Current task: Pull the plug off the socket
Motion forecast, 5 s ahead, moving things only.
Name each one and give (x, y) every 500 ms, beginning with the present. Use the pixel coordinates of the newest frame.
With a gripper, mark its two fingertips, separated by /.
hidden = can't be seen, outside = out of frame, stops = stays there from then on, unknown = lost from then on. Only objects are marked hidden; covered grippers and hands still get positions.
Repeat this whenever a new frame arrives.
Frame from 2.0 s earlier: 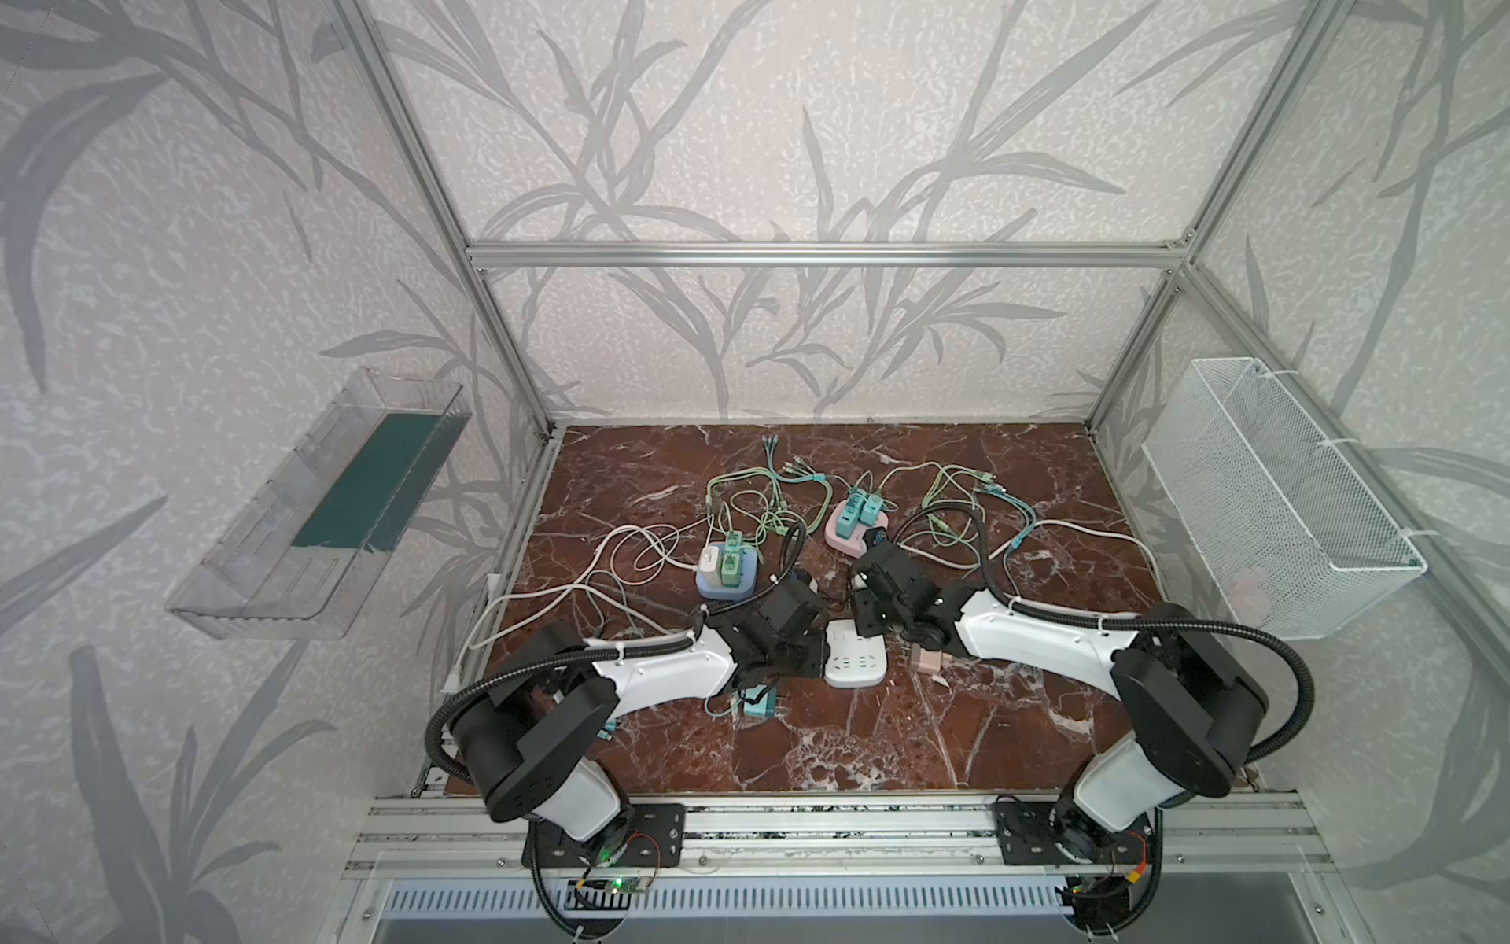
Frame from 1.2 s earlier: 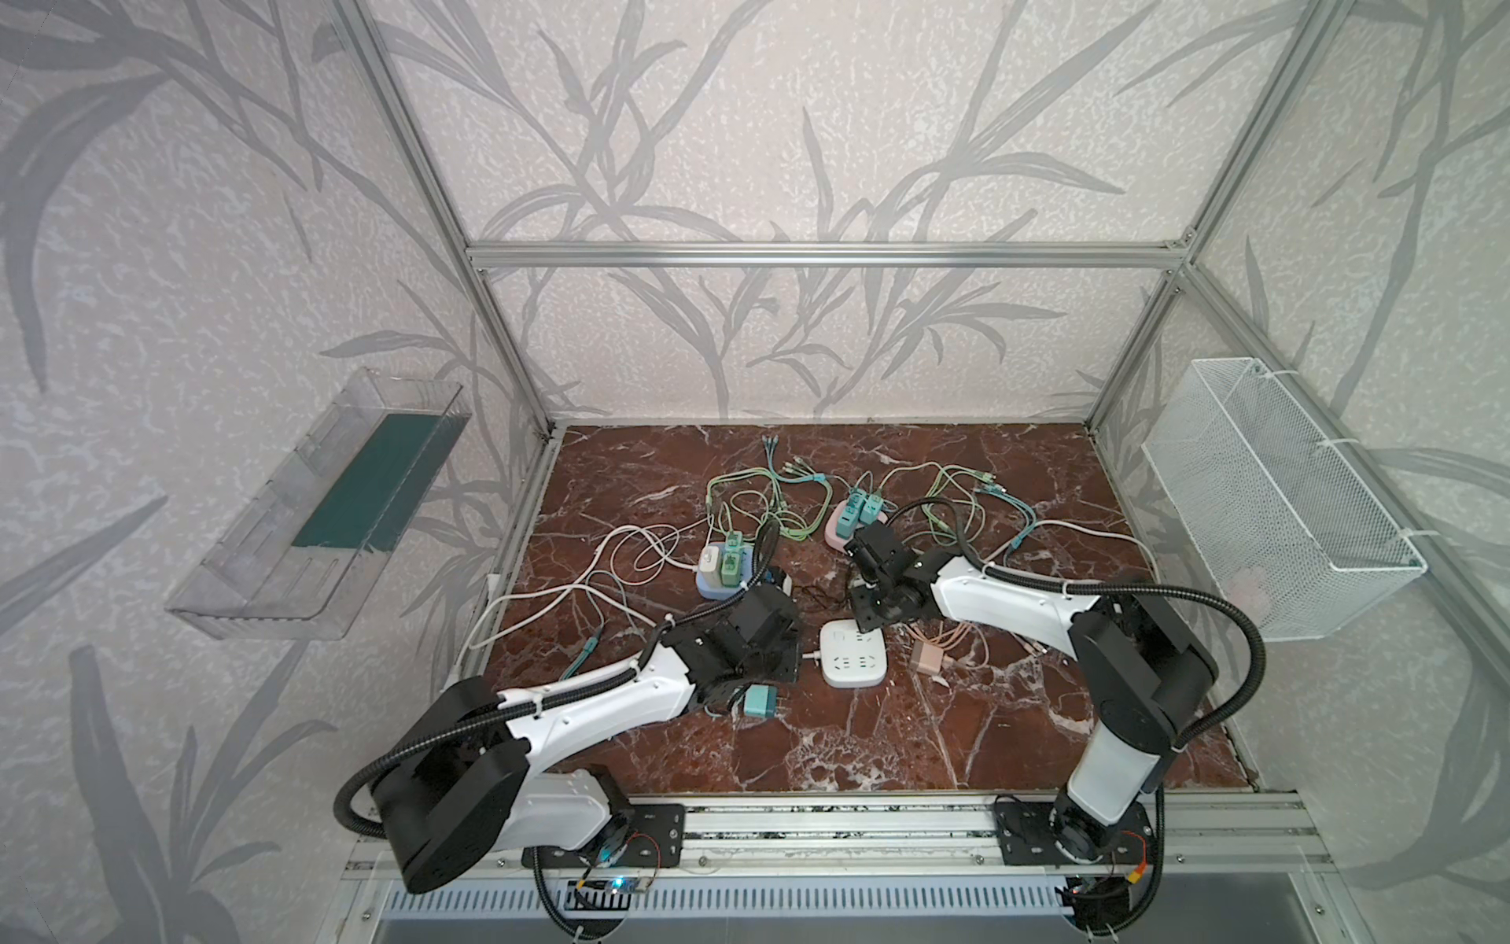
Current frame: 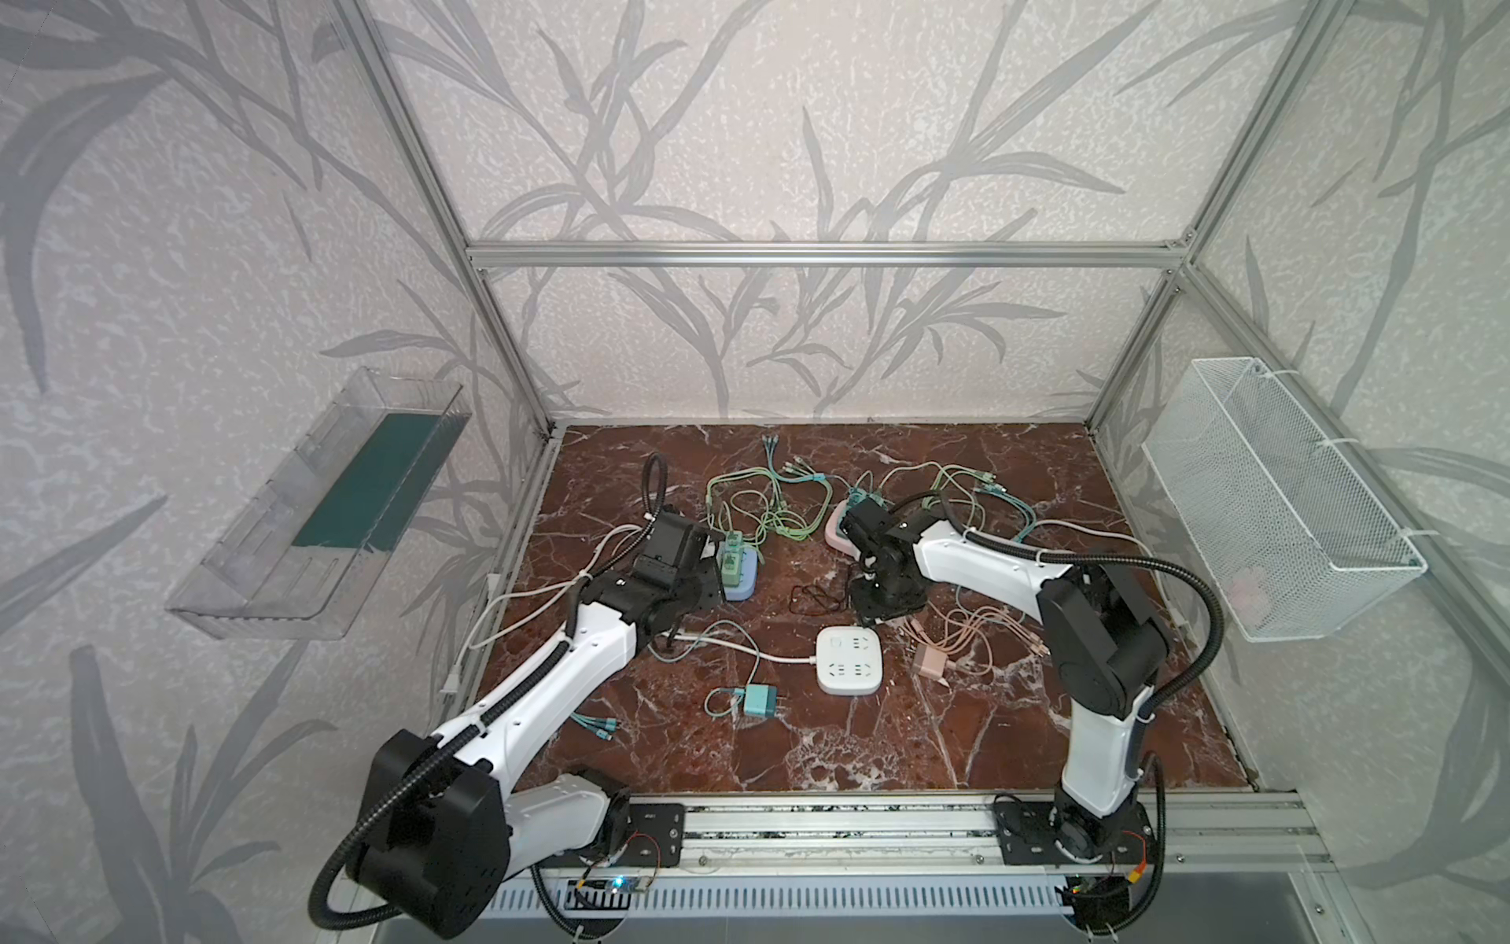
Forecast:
robot's left gripper: (684, 586)/(716, 577) (688, 572)/(716, 563) (694, 567)/(719, 560) (698, 564)/(720, 558) (704, 565)/(720, 561) (708, 565)/(723, 563) (716, 567)/(730, 565) stops
robot's right gripper: (862, 619)/(890, 611) (855, 612)/(892, 603) (833, 564)/(858, 561) (770, 580)/(791, 578) (755, 579)/(773, 578) (743, 576)/(764, 575) (748, 569)/(769, 570) (759, 576)/(776, 576) stops

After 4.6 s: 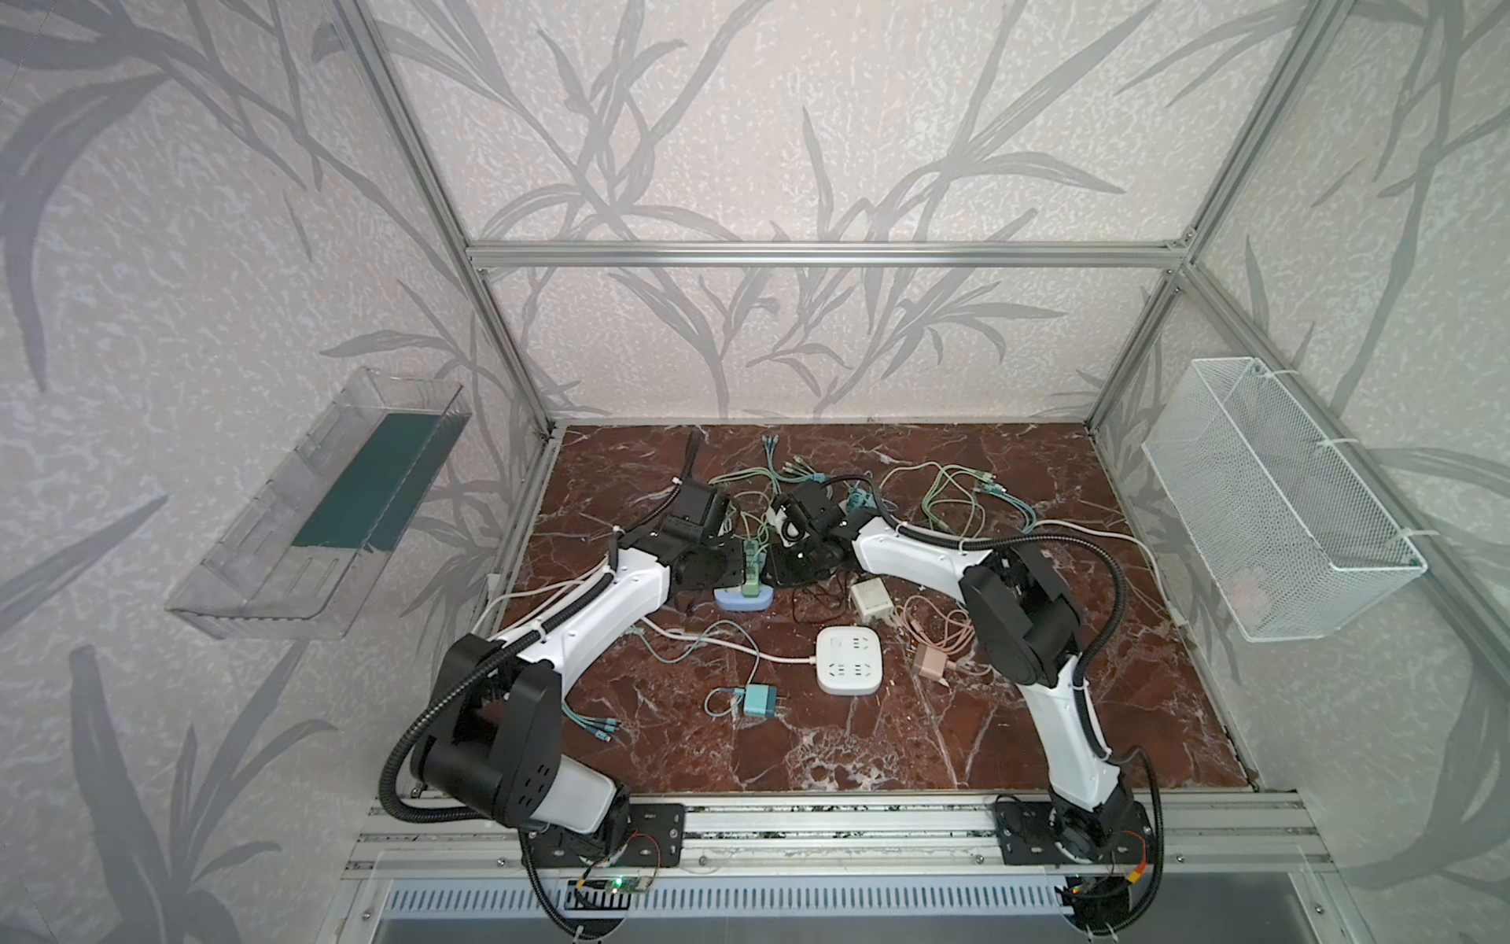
robot's left gripper: (726, 569)/(740, 567) (713, 570)/(728, 568) (679, 590)/(695, 585) (678, 598)/(692, 591) (676, 608)/(694, 597) (660, 618)/(686, 602) (655, 610)/(687, 593) (687, 595)/(724, 583) (714, 596)/(749, 589) (734, 586)/(762, 582) (738, 584)/(761, 581)

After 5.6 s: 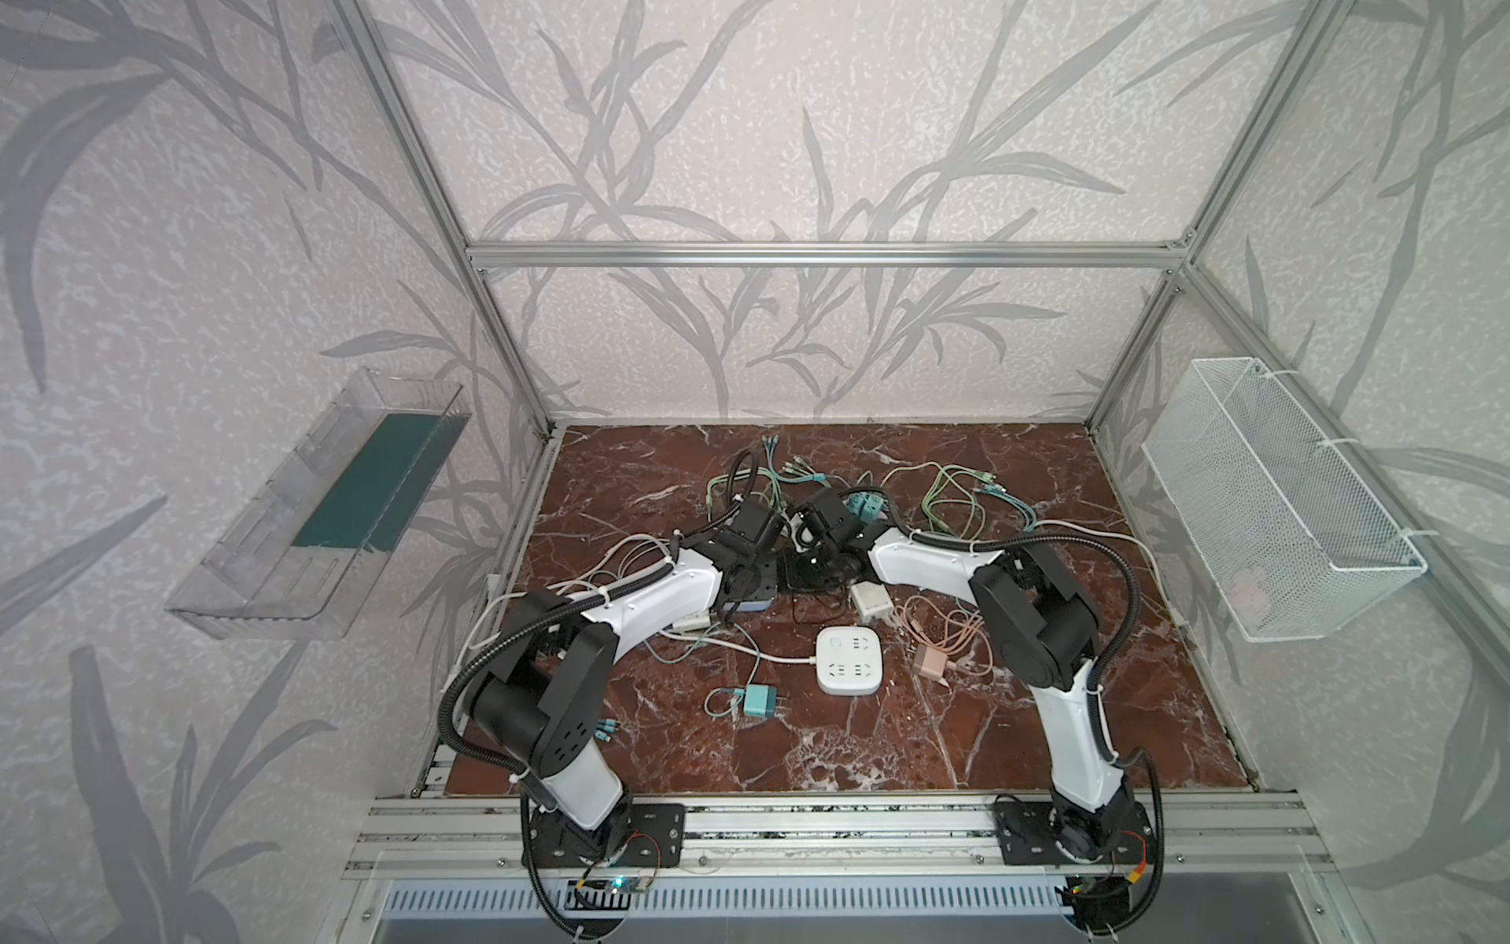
robot's left gripper: (743, 582)/(760, 580) (746, 582)/(758, 581) (747, 579)/(760, 578) (749, 575)/(761, 574) (751, 575)/(764, 574) (755, 576)/(768, 577) (764, 598)/(777, 600) (768, 611)/(781, 616) (769, 611)/(789, 622) (770, 608)/(800, 626) (750, 599)/(790, 623)
robot's right gripper: (767, 583)/(781, 584) (763, 582)/(778, 584) (765, 583)/(778, 584) (766, 582)/(779, 583) (767, 582)/(784, 582) (782, 554)/(803, 554) (825, 559)/(848, 559) (842, 557)/(864, 558) (851, 552)/(873, 555) stops

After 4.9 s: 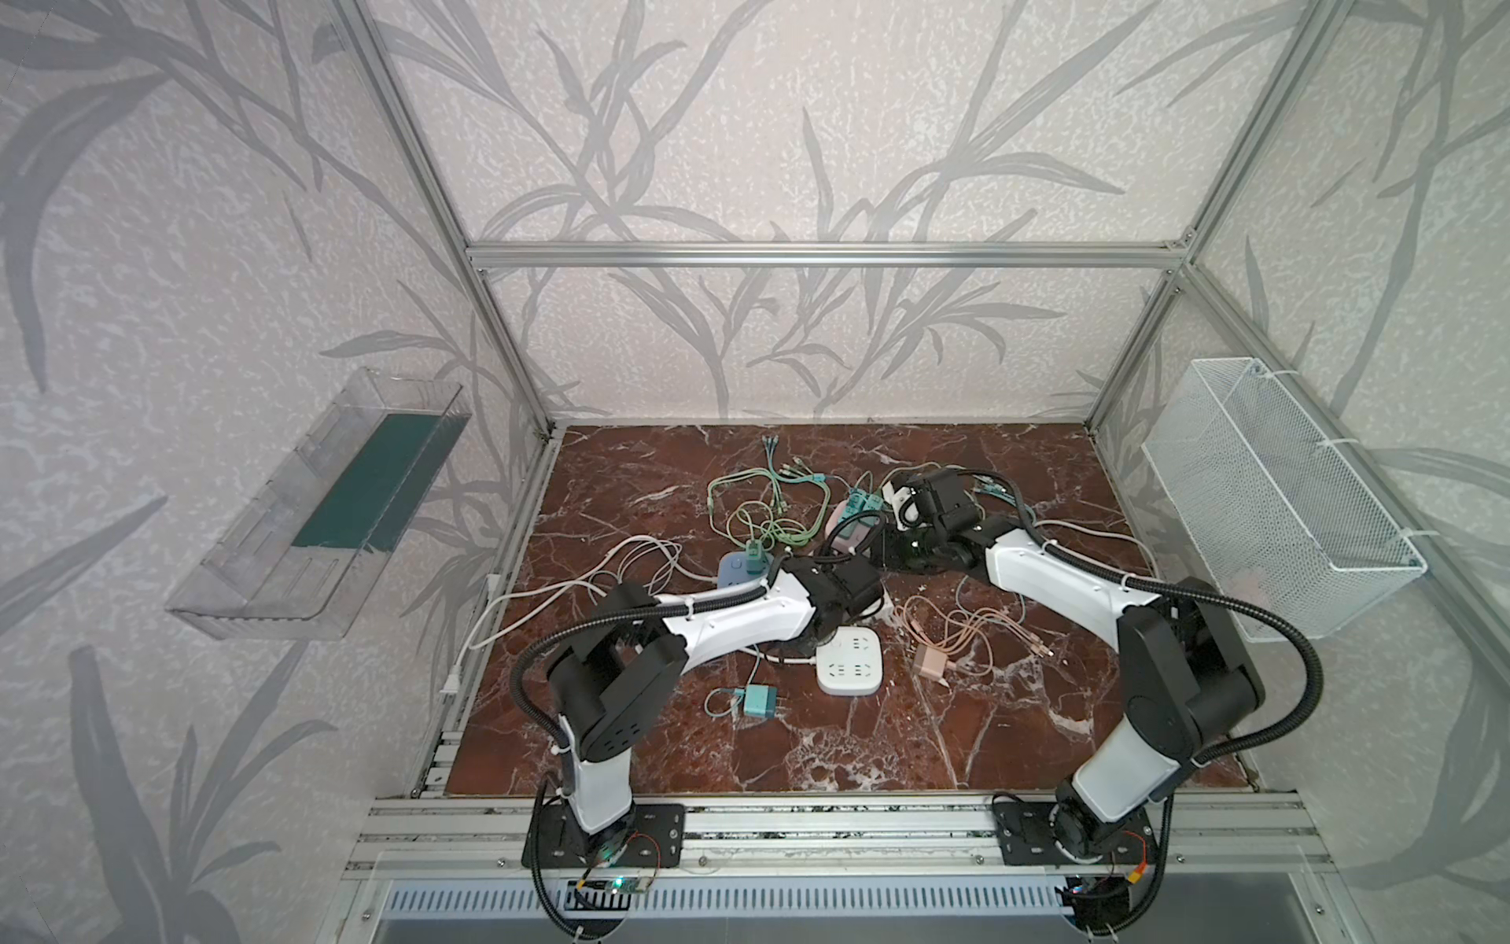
robot's left gripper: (755, 602)/(793, 626) (734, 586)/(782, 602) (717, 571)/(765, 574) (722, 560)/(761, 561) (734, 554)/(763, 555) stops
robot's right gripper: (856, 552)/(878, 555) (833, 556)/(852, 558) (789, 577)/(806, 577) (773, 578)/(790, 578) (768, 580)/(785, 580) (762, 580)/(779, 581) (756, 580)/(774, 582) stops

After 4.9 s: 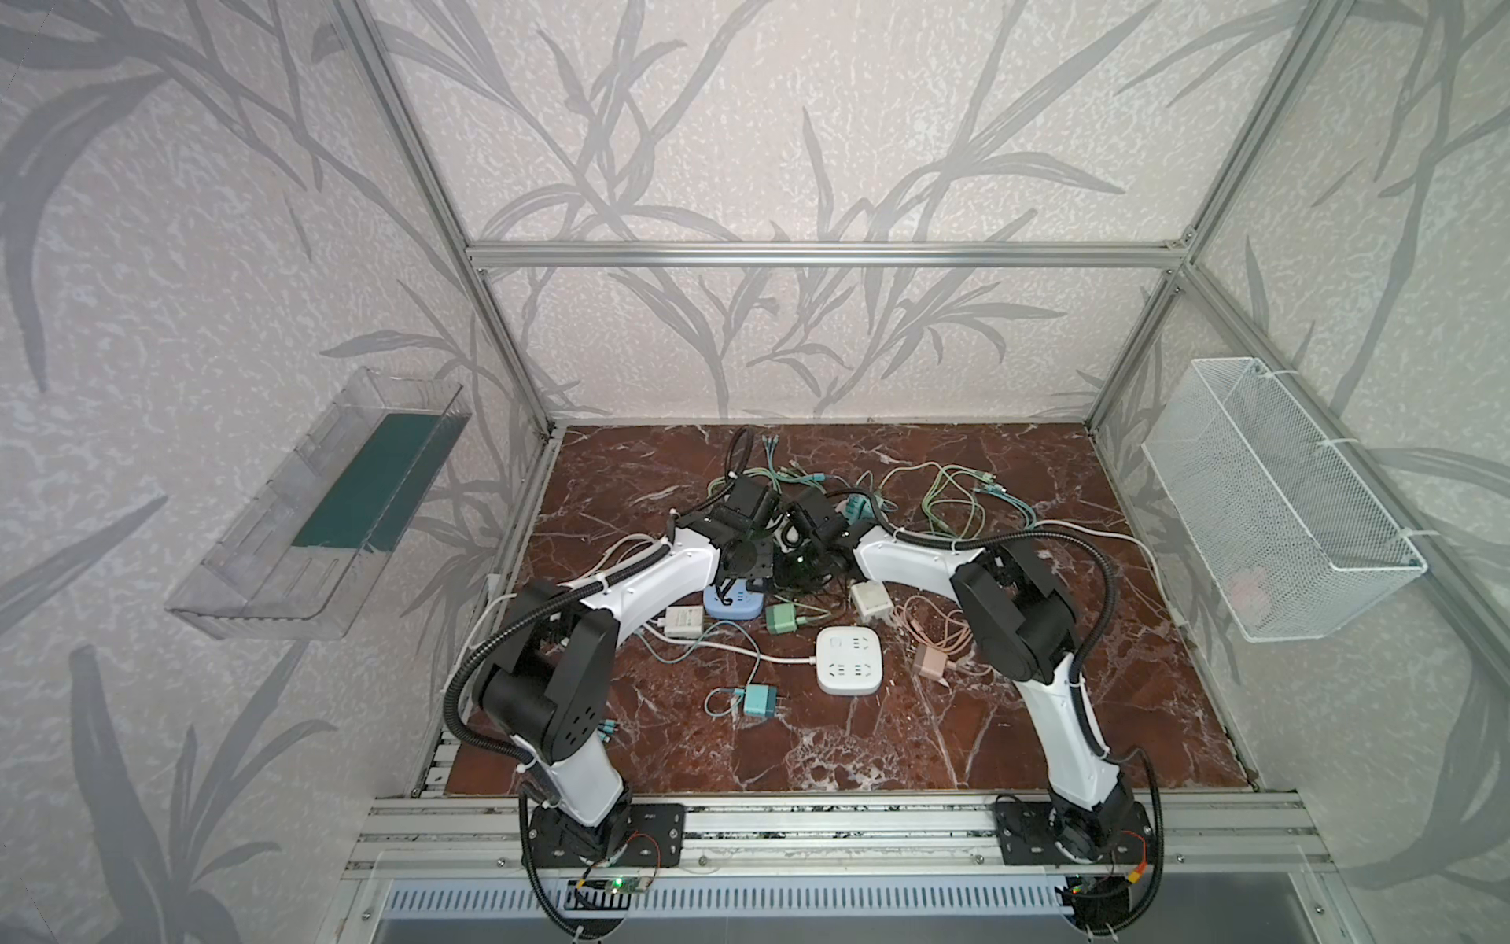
robot's right gripper: (747, 588)/(763, 589) (763, 580)/(782, 582) (773, 566)/(793, 567) (809, 558)/(828, 559) (817, 562)/(837, 564) (823, 563)/(843, 565) (823, 563)/(842, 566) (824, 561)/(844, 563) (836, 555)/(856, 557) (863, 545)/(883, 548) (882, 542)/(900, 546)

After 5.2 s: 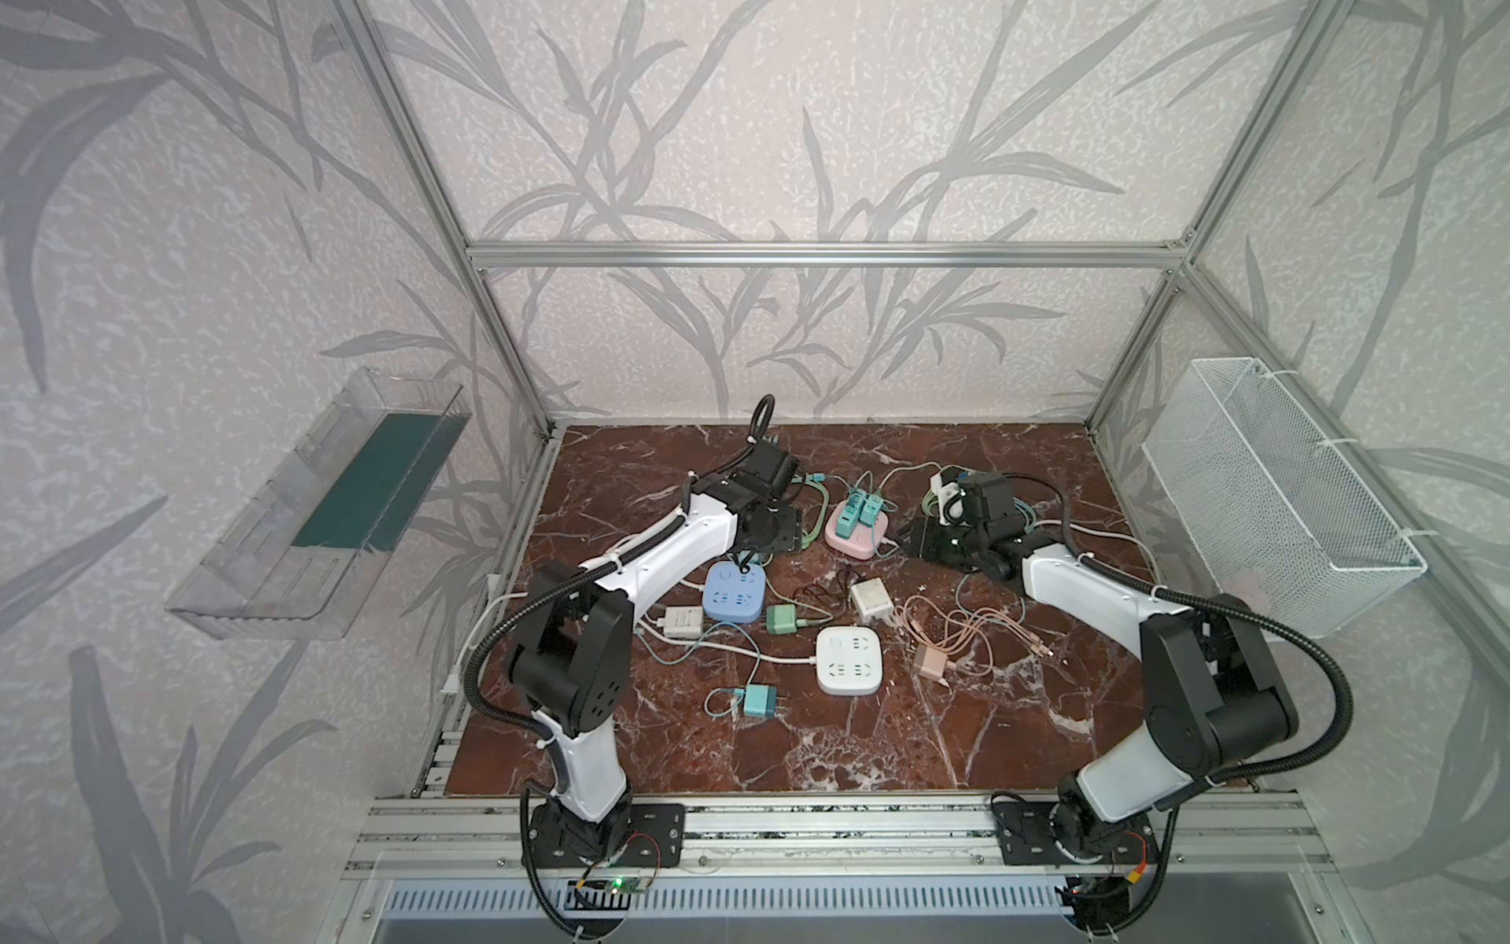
robot's left gripper: (750, 536)/(791, 534) (801, 514)/(838, 518) (819, 519)/(855, 526) (826, 521)/(855, 526) (844, 519)/(861, 522) (852, 524)/(864, 527) stops

